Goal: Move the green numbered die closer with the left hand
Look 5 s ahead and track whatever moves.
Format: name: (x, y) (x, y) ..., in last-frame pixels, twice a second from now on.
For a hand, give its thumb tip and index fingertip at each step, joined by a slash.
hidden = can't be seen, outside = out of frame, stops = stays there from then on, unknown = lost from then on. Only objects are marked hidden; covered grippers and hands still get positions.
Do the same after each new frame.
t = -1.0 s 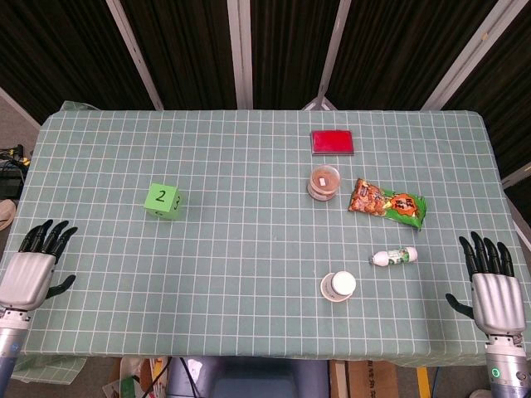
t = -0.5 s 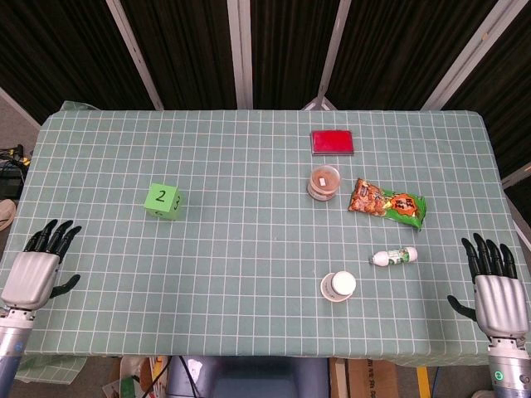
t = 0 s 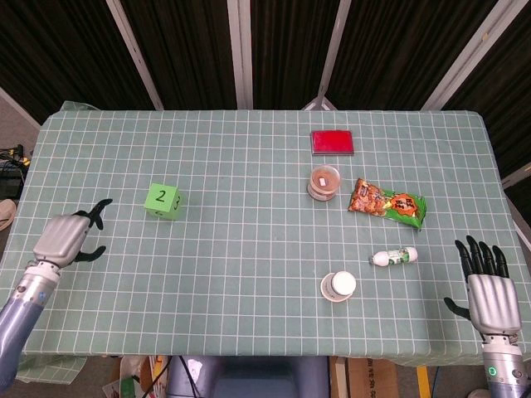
green numbered die: (163, 201) (163, 201) (163, 201) (163, 201) (163, 201) (162, 201) (160, 201) (151, 204) (141, 206) (131, 210) (121, 214)
left hand: (105, 248)/(111, 201) (148, 213)/(158, 187) (166, 214)/(176, 196) (173, 212)/(183, 198) (173, 209)/(183, 196) (169, 206)/(178, 192) (168, 206)/(176, 193) (155, 205)/(163, 191) (143, 204)/(150, 191) (126, 205)/(133, 192) (106, 207)/(113, 196)

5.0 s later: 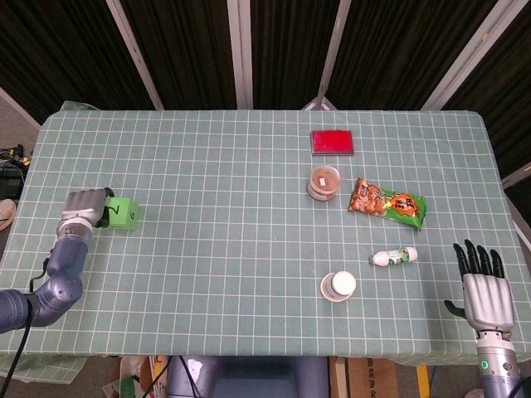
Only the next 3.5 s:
green numbered die: (121, 214) (117, 221) (116, 228) (118, 233) (128, 238) (136, 242) stops
left hand: (106, 207)/(113, 196) (96, 218)/(105, 206) (87, 232)/(97, 219) (85, 243)/(96, 230) (96, 255)/(108, 241) (102, 269)/(115, 252) (74, 289)/(85, 257) (68, 293)/(68, 249)

